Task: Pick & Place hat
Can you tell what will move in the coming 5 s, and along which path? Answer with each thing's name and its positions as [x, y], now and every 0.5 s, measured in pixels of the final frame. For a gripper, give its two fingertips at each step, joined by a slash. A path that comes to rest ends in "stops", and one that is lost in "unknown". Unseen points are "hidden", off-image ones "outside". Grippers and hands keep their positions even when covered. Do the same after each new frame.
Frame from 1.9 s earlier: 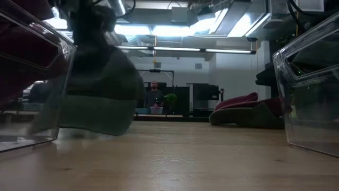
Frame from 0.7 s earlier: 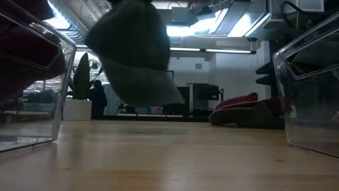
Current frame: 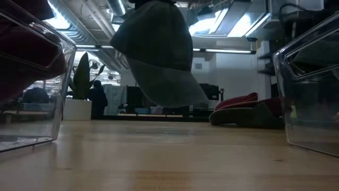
dark green baseball cap: [158, 53] [157, 54] [156, 54] [162, 62] [163, 64] [163, 66] [165, 65] [165, 65] [151, 74] [146, 79] [147, 80]
left gripper: [162, 13]/[166, 13] [161, 13]/[165, 13] [160, 14]/[164, 14] [163, 22]/[167, 22] [164, 24]/[168, 24] [165, 26]/[169, 26] [165, 26]/[169, 26] [163, 25]/[167, 25] [156, 30]/[161, 30] [151, 35]/[155, 35] [152, 37]/[156, 37]
right gripper: [257, 72]/[258, 58] [253, 41]/[237, 16] [230, 28]/[211, 10] [205, 26]/[188, 12] [198, 30]/[182, 19] [199, 32]/[182, 22] [197, 33]/[182, 22] [193, 32]/[181, 19] [190, 32]/[172, 18] [184, 32]/[165, 19] [180, 43]/[162, 29]

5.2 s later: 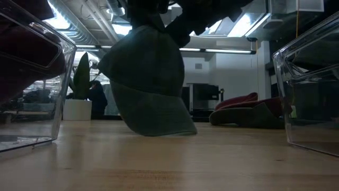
dark green baseball cap: [147, 81] [149, 81] [173, 80] [200, 47] [226, 22] [246, 15] [260, 4] hidden [318, 7] [318, 14] [319, 24]
left gripper: [152, 37]/[156, 37] [151, 37]/[156, 37] [136, 44]/[157, 42] [127, 50]/[145, 56] [128, 49]/[145, 56] stops
right gripper: [179, 47]/[162, 33] [177, 47]/[167, 36] [186, 42]/[182, 38] [204, 13]/[200, 10] outside outside outside outside outside outside outside

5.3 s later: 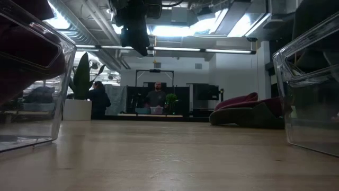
right gripper: outside outside outside outside [300, 11]/[291, 10] [292, 23]/[278, 25] [274, 55]/[267, 57] [248, 72]/[246, 70] [242, 84]/[240, 83] [244, 97]/[241, 96] [260, 110]/[253, 108]

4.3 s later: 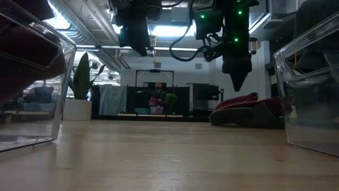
maroon baseball cap: [251, 105] [251, 106] [251, 106] [251, 105] [244, 95] [216, 59] [186, 26] [170, 13] [163, 5] [160, 4] [159, 5]
dark green baseball cap: [248, 116] [248, 116] [248, 116] [247, 115] [241, 115] [237, 116] [235, 116] stops
left gripper: [126, 47]/[145, 56] [126, 46]/[145, 57] [126, 46]/[146, 58] [125, 46]/[146, 58] [123, 45]/[146, 57] [132, 25]/[147, 28] [140, 7]/[148, 4] outside outside outside outside
right gripper: [238, 92]/[236, 91] [254, 105]/[248, 103] [257, 112]/[251, 110] [244, 109]/[241, 108] [235, 91]/[232, 90] [214, 46]/[211, 44] [197, 10]/[194, 7] outside outside outside outside

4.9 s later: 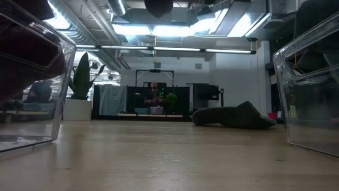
maroon baseball cap: [158, 5] [159, 6] [161, 8] [164, 11] [171, 17] [169, 23] [146, 24] [149, 25] [160, 27] [155, 25] [158, 26]
right gripper: outside outside outside [183, 3]/[180, 1] [192, 4]/[189, 1] outside outside outside [289, 12]/[280, 12] [298, 9]/[292, 7] outside

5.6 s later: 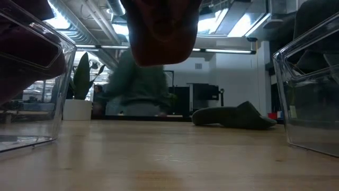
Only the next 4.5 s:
maroon baseball cap: [162, 27] [155, 24] [141, 27] [116, 38] [97, 41] [103, 22] hidden hidden hidden hidden

